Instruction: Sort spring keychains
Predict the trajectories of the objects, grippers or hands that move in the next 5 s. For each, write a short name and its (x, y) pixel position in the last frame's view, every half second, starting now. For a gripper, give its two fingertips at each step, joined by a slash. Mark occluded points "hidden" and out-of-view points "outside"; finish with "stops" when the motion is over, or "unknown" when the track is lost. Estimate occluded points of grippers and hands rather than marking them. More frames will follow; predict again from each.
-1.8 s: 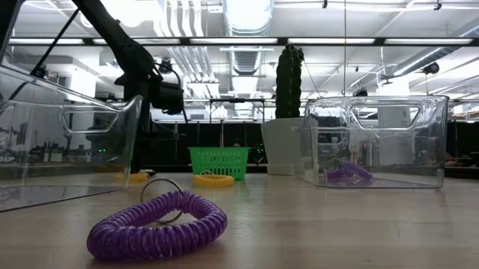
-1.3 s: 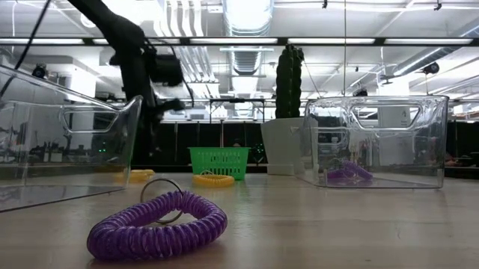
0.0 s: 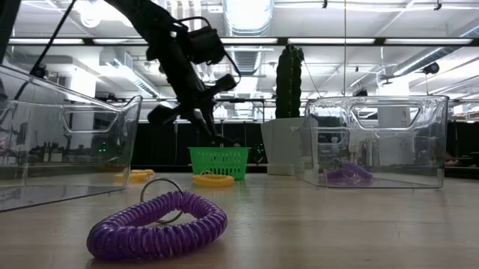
black spring keychain: (225, 142) (222, 164) (220, 173) stops
yellow spring keychain: (213, 180) (213, 180) (213, 180) (213, 180) (213, 180) (213, 180) (213, 180) (213, 180) (213, 180) (213, 180) (219, 163)
robot's left gripper: (215, 136)/(216, 135) (202, 142)/(209, 139) (172, 119)/(179, 117) (168, 117)/(174, 114) (213, 90)/(217, 84) (223, 93)/(226, 85) (222, 143)/(224, 137) (224, 149)/(225, 143) (221, 157)/(223, 155) (216, 168)/(217, 166) (212, 188)/(213, 188)

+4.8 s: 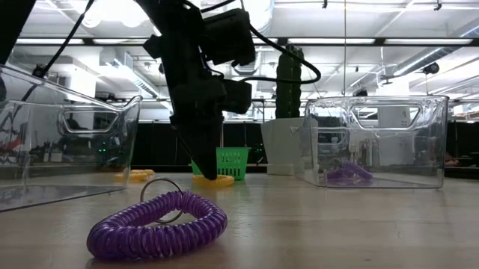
yellow spring keychain: (213, 180) (228, 137) (242, 93) (212, 72) (114, 83) (16, 94) hidden hidden hidden hidden hidden
robot's left gripper: (214, 180)/(215, 179) (211, 194)/(211, 194) (229, 129)/(229, 128) (252, 43)/(252, 43) (123, 19)/(123, 19) outside outside (78, 79)/(75, 58) (134, 105)/(142, 99) (128, 146)/(136, 143) (120, 170)/(130, 169)

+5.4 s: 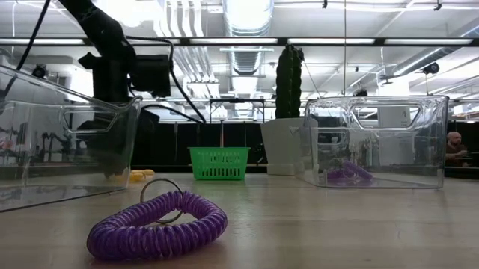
yellow spring keychain: (127, 177) (123, 177) (131, 117) (85, 35) (15, 62) hidden hidden hidden hidden hidden hidden
robot's left gripper: (115, 180)/(124, 180) (122, 182)/(123, 182) (136, 119)/(136, 118) (108, 43)/(108, 42) outside outside (32, 67)/(20, 45) (97, 47)/(97, 47) (144, 81)/(144, 81) (146, 124)/(151, 122) (145, 160)/(154, 161)

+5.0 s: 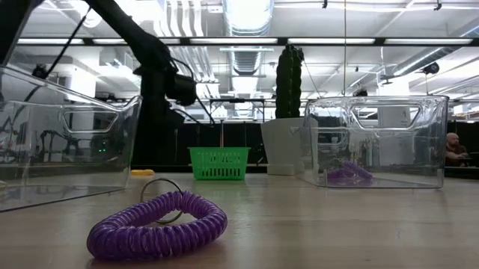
yellow spring keychain: (141, 173) (141, 173) (137, 158) (133, 143) (127, 98) (92, 51) (49, 67) (19, 109) (13, 162) (15, 185) (15, 185)
robot's left gripper: (145, 160)/(154, 161) (145, 169)/(155, 171) (147, 174)/(151, 174) (137, 150)/(138, 150) (138, 93)/(138, 93) (105, 40)/(105, 39) (48, 29)/(47, 27) outside (5, 112)/outside (48, 79)/(37, 65) (111, 54)/(113, 42)

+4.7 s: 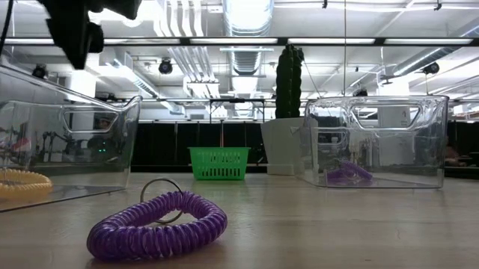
purple spring keychain: (157, 224) (157, 224) (157, 224) (162, 223) (172, 220) (187, 200) (226, 71) (274, 34) (323, 82) (351, 140) (365, 166)
robot's left gripper: (78, 65)/(75, 51) (125, 54)/(128, 44) (132, 55)/(136, 46) (132, 54)/(136, 45) (132, 54)/(136, 45) (132, 54)/(136, 45) (132, 54)/(136, 45) (133, 54)/(137, 45) (133, 54)/(137, 45) (133, 54)/(137, 45) (141, 54)/(143, 48)
robot's right gripper: outside outside outside/(228, 19) (211, 43)/(220, 90) (180, 192)/(202, 201) (203, 229)/(206, 227) (231, 90)/(231, 91) (286, 34)/(286, 34) (328, 80)/(328, 80) (360, 136)/(361, 136) (338, 125)/(344, 127)

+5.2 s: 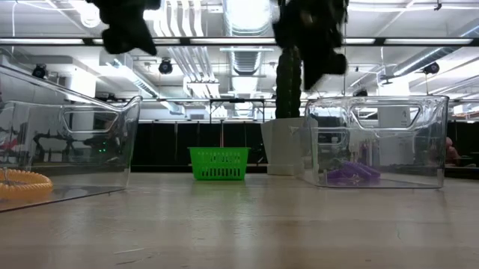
robot's left gripper: (154, 49)/(154, 49) outside outside outside (95, 14)/(95, 14) (98, 34)/(97, 34) stops
robot's right gripper: (313, 98)/(313, 99) outside outside (357, 14)/(357, 14) (382, 29)/(382, 29) (387, 76)/(387, 76) (386, 88)/(386, 88) stops

